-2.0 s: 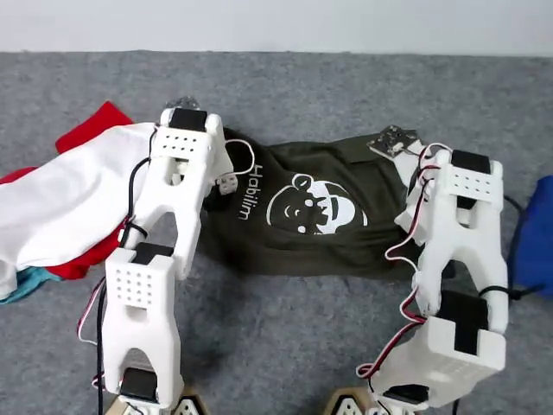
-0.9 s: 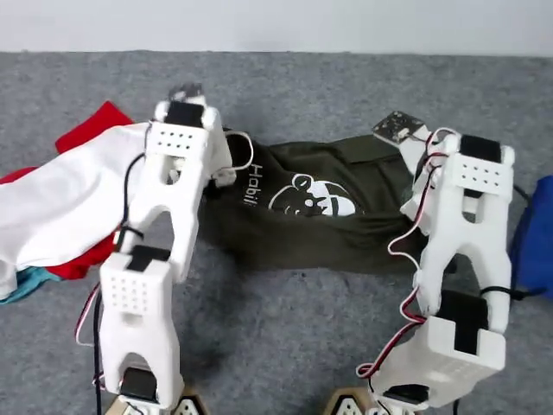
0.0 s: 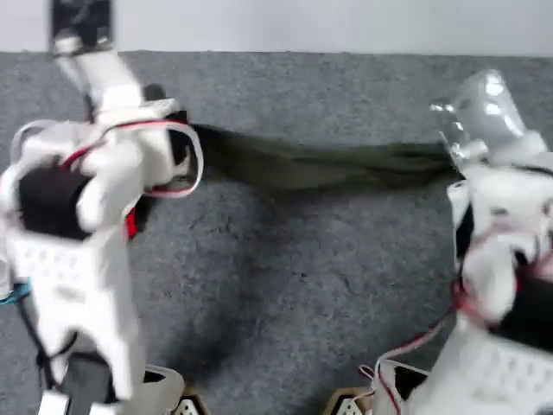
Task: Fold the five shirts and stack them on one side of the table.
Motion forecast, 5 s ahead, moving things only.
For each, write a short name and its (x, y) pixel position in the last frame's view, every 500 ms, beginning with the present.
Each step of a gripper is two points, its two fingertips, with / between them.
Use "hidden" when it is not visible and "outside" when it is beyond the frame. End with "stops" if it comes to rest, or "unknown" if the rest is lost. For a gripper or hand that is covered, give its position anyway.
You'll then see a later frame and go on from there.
dark olive green shirt: (304, 168) (351, 219) (379, 250) (381, 251) (382, 251) (383, 250) (383, 250) (367, 243) (326, 232) (302, 227) (301, 227)
left gripper: (180, 138)/(187, 135) (183, 166)/(197, 159) (211, 207)/(218, 189) (273, 265)/(256, 230) (278, 242)/(272, 224) (274, 216)/(281, 215) (279, 219)/(285, 217) (262, 205)/(268, 204) (208, 182)/(214, 180) (181, 182)/(194, 176) (201, 190)/(232, 173)
right gripper: (458, 166)/(464, 162) (463, 187)/(470, 183) (463, 203)/(470, 199) (454, 212)/(460, 209) (452, 214)/(458, 211) (452, 214)/(458, 211) (452, 214)/(458, 211) (452, 217)/(458, 213) (448, 228)/(454, 224) (440, 238)/(445, 234) (438, 238)/(444, 234)

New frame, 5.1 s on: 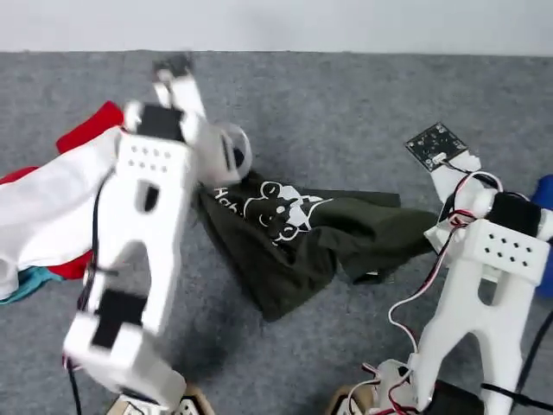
dark olive green shirt: (301, 227) (299, 227) (299, 227) (299, 227) (299, 225) (298, 221) (298, 220) (295, 229) (291, 241) (289, 238) (290, 228)
left gripper: (205, 192)/(239, 173) (251, 290)/(281, 285) (257, 313)/(285, 309) (264, 312)/(285, 304) (263, 306)/(275, 303) (271, 274)/(278, 274) (257, 220)/(264, 218) (235, 213)/(241, 209) (222, 239)/(228, 235) (208, 210)/(214, 206) (203, 171)/(221, 158)
right gripper: (438, 238)/(443, 233) (438, 238)/(443, 233) (438, 238)/(443, 233) (438, 238)/(443, 233) (439, 238)/(444, 233) (418, 240)/(423, 236) (409, 252)/(414, 247) (405, 272)/(410, 268) (395, 295)/(400, 291) (393, 257)/(398, 253) (394, 207)/(407, 204)

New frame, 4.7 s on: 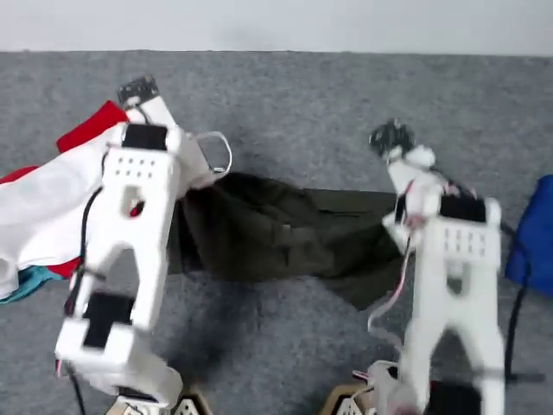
dark olive green shirt: (289, 233) (291, 225) (292, 222) (292, 222) (292, 222) (293, 222) (306, 235) (322, 251) (328, 255) (327, 253) (311, 262)
left gripper: (202, 183)/(208, 179) (203, 164)/(230, 144) (207, 171)/(249, 152) (197, 220)/(232, 199) (197, 220)/(232, 199) (197, 220)/(232, 199) (197, 220)/(232, 199) (197, 229)/(235, 209) (193, 254)/(234, 234) (194, 262)/(211, 257) (156, 266)/(165, 265)
right gripper: (395, 226)/(400, 221) (394, 195)/(412, 192) (380, 206)/(406, 201) (349, 313)/(376, 298) (342, 301)/(369, 296) (355, 280)/(366, 278) (413, 288)/(420, 286) (460, 307)/(466, 306) (474, 304)/(480, 303) (467, 292)/(473, 290) (471, 266)/(491, 277)

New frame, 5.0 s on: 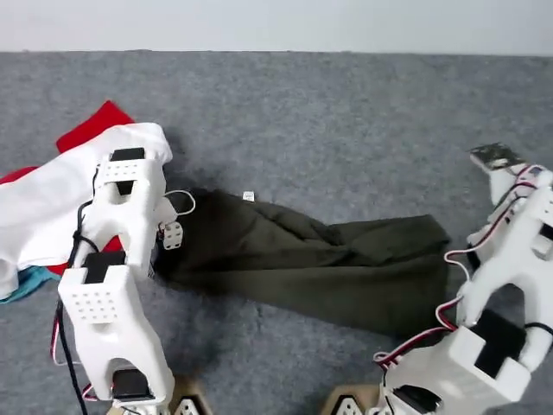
left gripper: (156, 266)/(165, 265) (171, 252)/(194, 238) (186, 238)/(222, 212) (183, 246)/(222, 230) (178, 251)/(220, 246) stops
right gripper: (471, 266)/(491, 277) (437, 253)/(460, 259) (404, 240)/(429, 242) (421, 253)/(447, 259) (440, 255)/(464, 264) (427, 236)/(453, 244) (431, 260)/(449, 265) (430, 238)/(449, 245) (418, 231)/(440, 237) (400, 237)/(425, 238) (397, 237)/(419, 237)

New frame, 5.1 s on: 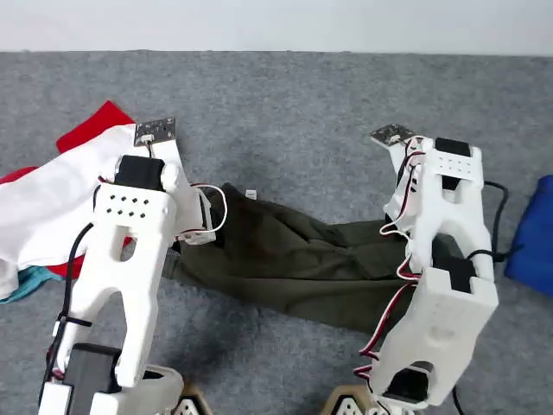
dark olive green shirt: (312, 261) (312, 261) (314, 257) (316, 253) (316, 251) (316, 251) (316, 251) (316, 251) (316, 251) (311, 251) (306, 250)
left gripper: (178, 251)/(220, 246) (178, 251)/(220, 246) (178, 251)/(220, 246) (178, 251)/(220, 246) (178, 251)/(220, 246) (177, 262)/(219, 258) (178, 284)/(216, 281) (181, 285)/(214, 285) (184, 276)/(201, 277) (177, 279)/(185, 278) (171, 285)/(179, 284)
right gripper: (397, 237)/(417, 237) (399, 242)/(406, 242) (402, 222)/(409, 222) (395, 204)/(402, 204) (377, 198)/(390, 198) (359, 215)/(382, 215) (332, 238)/(359, 233) (323, 244)/(349, 238) (326, 245)/(352, 239) (325, 240)/(351, 234) (322, 238)/(339, 234)

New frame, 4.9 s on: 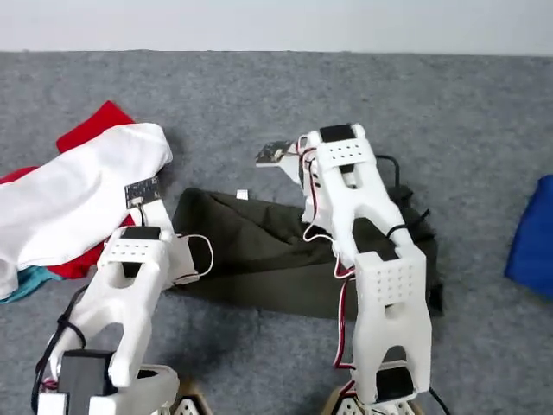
dark olive green shirt: (306, 251) (305, 247) (308, 240) (311, 235) (313, 233) (314, 233) (313, 233) (311, 233) (309, 233) stops
left gripper: (171, 285)/(179, 284) (171, 285)/(179, 284) (173, 285)/(180, 284) (173, 285)/(181, 284) (173, 285)/(181, 284) (173, 285)/(181, 284) (172, 284)/(180, 282) (172, 283)/(179, 281) (170, 267)/(185, 259) (167, 242)/(194, 222) (156, 236)/(195, 212)
right gripper: (321, 241)/(340, 237) (327, 227)/(334, 225) (343, 205)/(350, 203) (365, 189)/(373, 187) (391, 192)/(405, 192) (414, 203)/(435, 207) (421, 227)/(443, 232) (411, 278)/(434, 278) (400, 303)/(425, 298) (391, 303)/(416, 297) (390, 308)/(408, 303)

